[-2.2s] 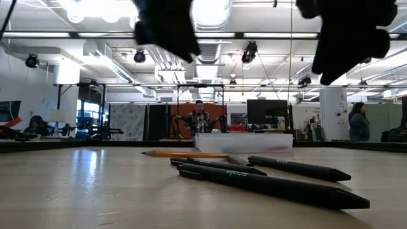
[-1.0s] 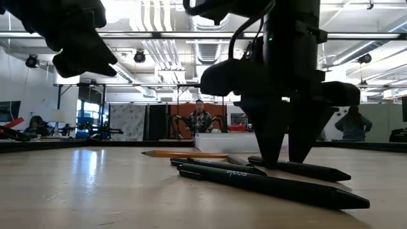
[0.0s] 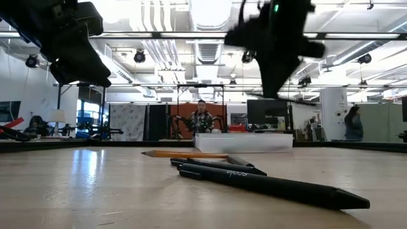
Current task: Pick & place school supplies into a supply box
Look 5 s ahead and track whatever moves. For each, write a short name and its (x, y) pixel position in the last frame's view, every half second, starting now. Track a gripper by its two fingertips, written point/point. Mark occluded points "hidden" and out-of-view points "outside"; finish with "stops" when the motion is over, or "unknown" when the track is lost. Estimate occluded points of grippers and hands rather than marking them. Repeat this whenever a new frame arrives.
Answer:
black pen: (280, 99) (267, 120) (253, 141) (251, 145) stops
yellow pencil: (186, 155) (186, 155) (186, 155) (186, 155) (186, 155) (186, 155) (186, 155) (186, 155) (187, 149) (192, 118) (225, 81)
robot's left gripper: (109, 84)/(109, 76) (120, 81)/(123, 72) (142, 87)/(150, 77) (169, 71)/(175, 63) (187, 103)/(194, 97) (187, 129)/(195, 125) (196, 135)/(208, 127) (200, 151)/(213, 144) (179, 161)/(185, 161) (174, 140)/(174, 140) (231, 80)/(231, 80)
robot's right gripper: (269, 104)/(269, 104) (250, 102)/(250, 102) (231, 114)/(231, 113) (235, 87)/(234, 88) (265, 55)/(273, 58) (301, 51)/(311, 52) (312, 63)/(319, 61) (321, 73)/(327, 70) (321, 75)/(326, 71) (321, 73)/(327, 70) (327, 49)/(335, 51)

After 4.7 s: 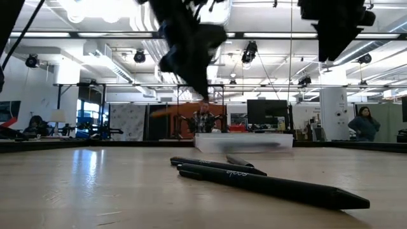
yellow pencil: (194, 106) (228, 98) (238, 135) (243, 148) stops
black pen: (239, 161) (239, 161) (239, 161) (233, 162) (224, 162) (220, 162) (219, 161) (218, 161) (231, 149) (253, 130) (249, 147)
black pen: (218, 167) (218, 167) (218, 167) (212, 167) (201, 167) (190, 167) (178, 166) (166, 166) (162, 166) stops
black pen: (273, 186) (273, 186) (273, 186) (268, 186) (259, 186) (254, 187) (250, 187) (247, 187) stops
robot's left gripper: (206, 99)/(206, 99) (235, 95)/(235, 95) (215, 72)/(216, 71) (148, 47)/(150, 43) (137, 38)/(138, 33) (137, 37)/(138, 33) (140, 37)/(141, 33) (141, 37)/(142, 33) (141, 37)/(142, 33) (140, 43)/(141, 38) (129, 77)/(126, 70)
robot's right gripper: (322, 63)/(330, 62) (333, 47)/(341, 50) (340, 50)/(335, 58) (289, 119)/(266, 113) (260, 162)/(234, 156) (248, 163)/(225, 156) (228, 142)/(209, 138) (229, 165)/(218, 163) (243, 149)/(242, 149) (253, 121)/(253, 120) (253, 107)/(251, 105)

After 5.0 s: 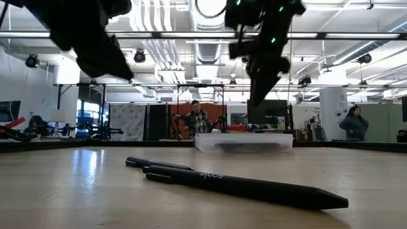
black pen: (162, 166) (162, 166) (164, 165) (190, 135) (230, 104) (242, 134) (247, 146) stops
black pen: (245, 188) (245, 188) (245, 188) (245, 188) (245, 188) (245, 188) (245, 188) (245, 188) (238, 170) (243, 114) (239, 123)
robot's left gripper: (129, 77)/(126, 70) (143, 137)/(129, 134) (157, 175)/(145, 178) (177, 133)/(177, 133) (231, 113)/(232, 113) (224, 60)/(218, 52) (204, 59)/(172, 38) (244, 132)/(220, 131) (199, 191)/(198, 191) (251, 80)/(252, 80) (234, 119)/(235, 119)
robot's right gripper: (253, 107)/(251, 105) (301, 81)/(294, 81) (308, 76)/(304, 76) (333, 67)/(326, 66) (343, 74)/(341, 72) (374, 79)/(368, 76) (383, 92)/(372, 87) (384, 94)/(373, 89) (389, 102)/(376, 95) (383, 74)/(382, 71) (383, 79)/(383, 76)

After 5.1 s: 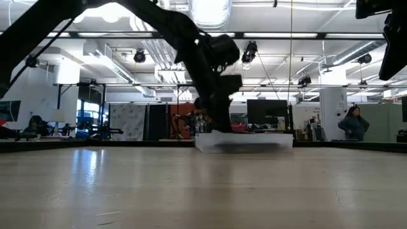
black pen: (251, 145) (251, 145) (251, 145) (252, 146) (259, 149) (267, 150) (267, 150) (266, 150) (265, 150) hidden hidden
yellow pencil: (243, 148) (243, 148) (243, 148) (244, 148) (251, 150) (258, 151) (258, 151) (256, 151) (255, 151) hidden hidden
black pen: (249, 147) (249, 147) (249, 147) (250, 147) (258, 150) (265, 151) (265, 151) (264, 151) (263, 151) hidden hidden
black pen: (247, 146) (247, 146) (247, 146) (248, 147) (255, 149) (263, 151) (263, 151) (261, 151) (260, 151) hidden hidden
black pen: (235, 135) (239, 142) (242, 147) (243, 147) (250, 150) (257, 151) (257, 151) (256, 151) (254, 151) hidden hidden
translucent supply box with lid: (244, 142) (244, 142) (244, 142) (244, 143) (247, 143) (248, 144) (248, 144) (247, 144) (248, 130) (246, 133) (244, 136)
robot's left gripper: (229, 127)/(230, 127) (223, 126)/(227, 125) (206, 114)/(210, 113) (201, 138)/(204, 138) (202, 135)/(205, 133) (198, 101)/(202, 101) (194, 132)/(199, 129) (201, 141)/(206, 136) (221, 109)/(224, 99) (249, 107)/(253, 95) (247, 133)/(253, 121)
robot's right gripper: (383, 79)/(383, 76) (324, 81)/(331, 80) (265, 97)/(278, 102) (252, 137)/(266, 140) (254, 133)/(266, 136) (307, 105)/(322, 110) (304, 136)/(323, 142) (291, 150)/(311, 154) (289, 149)/(307, 153) (285, 135)/(300, 139) (300, 105)/(314, 114)

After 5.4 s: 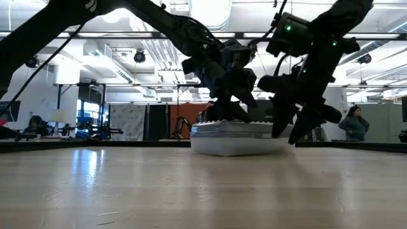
robot's left gripper: (244, 136)/(249, 124) (247, 125)/(252, 114) (237, 21)/(240, 7) outside (147, 21)/(143, 6) (108, 75)/(105, 63) (105, 63)/(100, 49) (107, 67)/(103, 55) (108, 89)/(106, 77) (103, 115)/(103, 105) (97, 131)/(98, 124)
robot's right gripper: (274, 137)/(289, 142) (275, 131)/(288, 137) outside/(297, 18) outside/(351, 9) (339, 16)/(330, 36) (334, 24)/(328, 43) (318, 44)/(313, 61) (316, 33)/(311, 50) (315, 33)/(311, 50) (315, 37)/(310, 54) (315, 37)/(310, 54)

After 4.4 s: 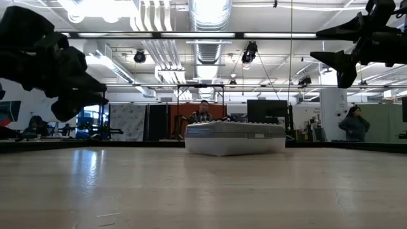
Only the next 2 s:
robot's left gripper: (104, 110)/(104, 101) (98, 129)/(98, 121) (96, 134)/(96, 127) stops

